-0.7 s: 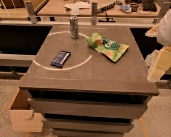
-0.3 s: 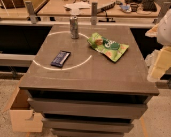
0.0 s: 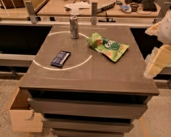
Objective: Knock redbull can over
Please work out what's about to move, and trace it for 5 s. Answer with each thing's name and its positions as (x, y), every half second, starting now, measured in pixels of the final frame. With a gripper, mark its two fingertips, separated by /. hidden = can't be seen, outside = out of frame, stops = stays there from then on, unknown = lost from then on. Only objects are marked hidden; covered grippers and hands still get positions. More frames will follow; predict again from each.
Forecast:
silver Red Bull can: (74, 27) (74, 27) (74, 27) (74, 27) (74, 27) (74, 27) (74, 27) (74, 27) (74, 27) (75, 26) (76, 23)
robot gripper: (147, 76)/(146, 32) (137, 60)/(142, 24) (128, 53)/(136, 22) (120, 49)/(130, 21) (113, 45)/(127, 19) (104, 37)/(119, 15) (93, 34)/(106, 14) (85, 34)/(97, 16) (76, 33)/(88, 18) (71, 31)/(81, 18) (74, 28)/(80, 17)

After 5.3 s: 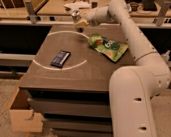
silver Red Bull can: (77, 21) (80, 18) (80, 21) (75, 28) (68, 34) (66, 38) (67, 43) (67, 43) (66, 43) (59, 42) (52, 39)
robot gripper: (75, 25)/(79, 16) (79, 24)/(80, 12) (81, 28)/(79, 14) (76, 34)/(71, 21) (71, 39)/(63, 29) (70, 42)/(59, 34) (71, 47)/(60, 40) (79, 47)/(62, 33) (87, 47)/(63, 26) (93, 42)/(79, 12) (96, 35)/(91, 4)

